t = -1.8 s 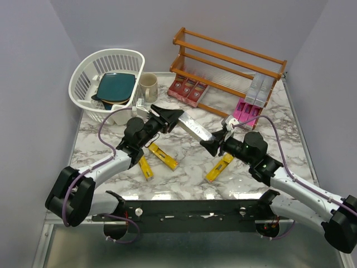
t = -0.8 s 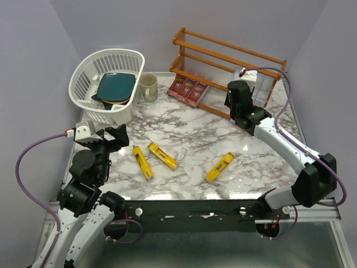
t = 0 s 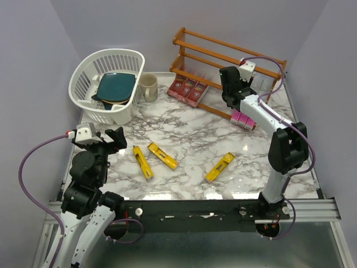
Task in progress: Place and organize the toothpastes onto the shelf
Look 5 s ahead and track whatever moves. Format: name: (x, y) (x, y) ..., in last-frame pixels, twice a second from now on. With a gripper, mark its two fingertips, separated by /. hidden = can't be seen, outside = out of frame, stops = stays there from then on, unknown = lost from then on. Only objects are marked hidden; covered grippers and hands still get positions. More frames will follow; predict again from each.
robot's left gripper: (100, 131)/(121, 127) (102, 131)/(122, 127) (102, 131)/(123, 127) (103, 131)/(123, 127) (103, 131)/(123, 127) (103, 131)/(123, 127) (103, 131)/(124, 128) (106, 130)/(126, 126) (115, 136)/(133, 130) (126, 157)/(141, 148) (136, 169)/(150, 162)
robot's right gripper: (235, 88)/(244, 92) (236, 89)/(246, 93) (232, 85)/(246, 91) (234, 78)/(243, 79) (236, 78)/(245, 78) (240, 83)/(248, 82) (240, 84)/(251, 84) (222, 79)/(241, 79) (204, 119)/(220, 115) (195, 132)/(208, 127) (194, 134)/(206, 130)

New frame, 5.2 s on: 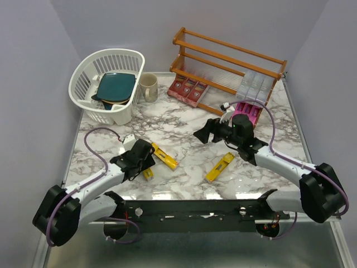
yellow toothpaste box: (143, 163) (161, 153) (169, 147) (172, 146) hidden hidden (189, 139) (195, 141) (196, 142) (199, 141) (201, 141)
yellow toothpaste box: (163, 156) (170, 153) (180, 150) (182, 149) (182, 149) (182, 149) hidden (182, 149) stops
robot's left gripper: (140, 166)/(152, 160) (161, 152)/(167, 152) (161, 151)/(175, 150) (164, 152)/(178, 152) (167, 158)/(173, 159) (171, 154)/(176, 157) (181, 148)/(186, 152) (187, 150)/(192, 154) (187, 148)/(196, 155) (179, 143)/(194, 154) (187, 144)/(196, 153)
robot's right gripper: (194, 134)/(206, 129) (202, 130)/(216, 128) (206, 128)/(220, 127) (204, 129)/(219, 129) (203, 130)/(217, 130) (199, 131)/(212, 132) (196, 132)/(203, 134) (195, 132)/(199, 133) (199, 133)/(201, 133) (203, 131)/(204, 131) (205, 129)/(206, 129)

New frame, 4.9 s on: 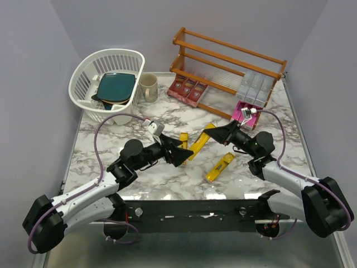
yellow toothpaste box: (201, 141) (202, 140) (204, 141) (202, 131) (197, 111) (191, 80) hidden hidden hidden (182, 60) (182, 60)
robot's left gripper: (183, 142)/(193, 152) (194, 146)/(200, 154) (197, 149)/(199, 152) (196, 151)/(198, 154) (188, 126)/(193, 128) (185, 92)/(191, 94) (178, 71)/(183, 73) (176, 66)/(181, 68) (173, 61)/(184, 66) (169, 63)/(181, 68) (166, 61)/(180, 66)
robot's right gripper: (205, 130)/(206, 129) (206, 130)/(207, 128) (209, 130)/(209, 128) (210, 130)/(212, 125) (222, 126)/(231, 123) (232, 126)/(244, 128) (229, 127)/(242, 129) (226, 128)/(239, 130) stops

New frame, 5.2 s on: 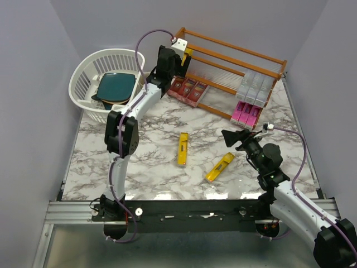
yellow toothpaste box: (182, 149) (182, 149) (182, 149) hidden (183, 149) (184, 143) (186, 114) (187, 78) (190, 65) stops
robot's left gripper: (166, 58)/(182, 64) (165, 80)/(184, 82) (174, 135)/(192, 138) (175, 157)/(191, 160) (180, 161)/(186, 162) (179, 159)/(185, 161) (177, 130)/(183, 131) (183, 88)/(188, 90) (183, 76)/(188, 78) (183, 72)/(189, 75) (180, 69)/(188, 73)

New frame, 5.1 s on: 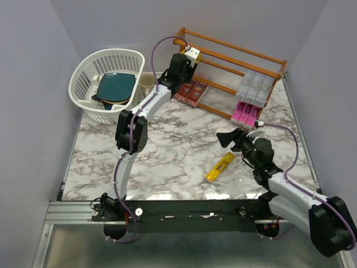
robot's left gripper: (180, 69)/(188, 73) (177, 67)/(186, 71) (177, 66)/(187, 70) (178, 67)/(185, 70) (175, 64)/(188, 69) (171, 61)/(183, 62) (177, 72)/(187, 72) (177, 74)/(186, 73) (178, 73)/(187, 71) (174, 86)/(185, 84) (183, 115)/(199, 121)
robot's right gripper: (218, 133)/(231, 135) (217, 133)/(230, 135) (217, 133)/(230, 135) (216, 133)/(229, 134) (216, 133)/(228, 135) (215, 133)/(228, 135) (215, 133)/(227, 134) (215, 133)/(227, 134) (215, 133)/(227, 134) (215, 133)/(228, 134) (222, 127)/(235, 127)

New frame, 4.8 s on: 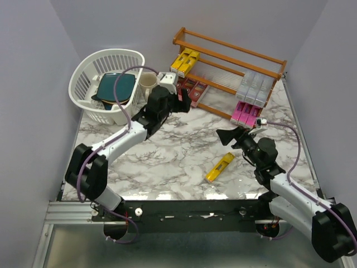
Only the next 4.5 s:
yellow toothpaste box: (220, 167) (220, 167) (220, 167) (219, 167) (215, 162) (202, 136) (192, 112) hidden hidden hidden
robot's left gripper: (175, 97)/(191, 100) (194, 147)/(208, 159) (208, 168)/(221, 181) (205, 174)/(214, 182) (202, 175)/(207, 180) (189, 152)/(195, 155) (185, 108)/(191, 110) (192, 90)/(197, 92) (191, 78)/(197, 80) (190, 73)/(197, 77)
robot's right gripper: (218, 129)/(230, 130) (231, 125)/(244, 127) (234, 126)/(247, 129) (233, 126)/(246, 129) (232, 127)/(246, 130) (232, 127)/(245, 130) (235, 126)/(247, 131) (234, 127)/(246, 132) (232, 129)/(245, 134) (230, 130)/(243, 135)

